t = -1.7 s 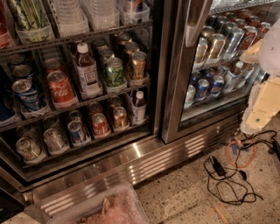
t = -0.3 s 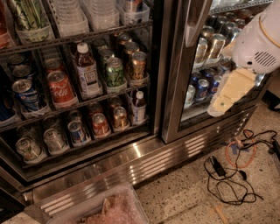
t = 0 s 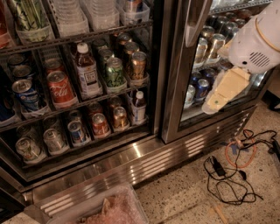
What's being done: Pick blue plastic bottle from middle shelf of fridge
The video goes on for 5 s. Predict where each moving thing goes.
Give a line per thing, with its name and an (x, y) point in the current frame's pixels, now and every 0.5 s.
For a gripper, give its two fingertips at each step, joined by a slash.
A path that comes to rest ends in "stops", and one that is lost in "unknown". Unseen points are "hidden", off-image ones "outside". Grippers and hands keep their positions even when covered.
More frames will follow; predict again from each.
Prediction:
robot gripper with yellow fingers: (206, 111)/(218, 52) (195, 111)/(208, 54) (184, 112)/(198, 58) (174, 113)/(189, 63) (162, 113)/(177, 65) (149, 115)/(163, 68) (143, 119)/(156, 72) (139, 122)/(153, 78) (130, 122)/(144, 82) (121, 121)/(136, 82) (111, 121)/(128, 82)

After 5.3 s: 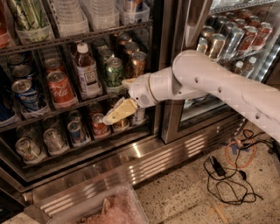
robot gripper with yellow fingers: (105, 122)/(122, 82) (94, 125)/(112, 85) (86, 127)/(104, 87) (82, 127)/(101, 87) (77, 127)/(99, 86) (72, 127)/(98, 86) (70, 127)/(99, 86) (70, 126)/(101, 86) (71, 126)/(102, 85) (69, 122)/(101, 82) (67, 119)/(100, 80)

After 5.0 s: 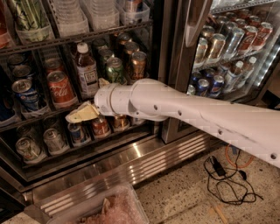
robot gripper with yellow fingers: (67, 119)/(100, 80) (67, 118)/(100, 79) (67, 116)/(102, 78) (68, 114)/(103, 77) (67, 113)/(102, 77) (68, 110)/(100, 77) (70, 105)/(100, 75) (71, 102)/(101, 74) (73, 96)/(100, 73) (73, 93)/(99, 73) (71, 94)/(98, 74)

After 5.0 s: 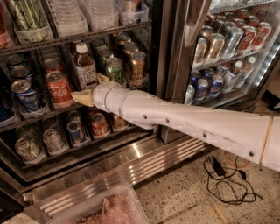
robot gripper with yellow fingers: (71, 94)/(98, 74) (72, 93)/(98, 74) (72, 93)/(98, 73) (72, 92)/(98, 72) (73, 91)/(98, 71) (73, 89)/(98, 70) (74, 86)/(98, 68) stops

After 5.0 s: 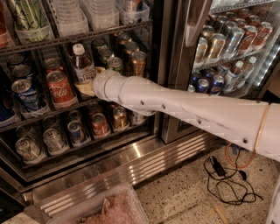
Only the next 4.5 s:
tea bottle with white cap and pale blue label: (85, 71) (85, 70) (84, 69) (84, 69) (83, 69) (82, 69) (80, 70) (80, 71) (82, 74) (83, 77)
tea bottle with white cap: (82, 60) (82, 60) (82, 61) (82, 61) (82, 63) (83, 64) (83, 66) (84, 68) (85, 69) (86, 71)
robot gripper with yellow fingers: (75, 84)/(96, 68) (75, 83)/(96, 67) (74, 82)/(95, 66) (74, 82)/(94, 65) (73, 82)/(93, 64) (72, 82)/(92, 64) (70, 83)/(90, 64) (71, 85)/(90, 66) (72, 89)/(93, 70) (74, 93)/(95, 73)

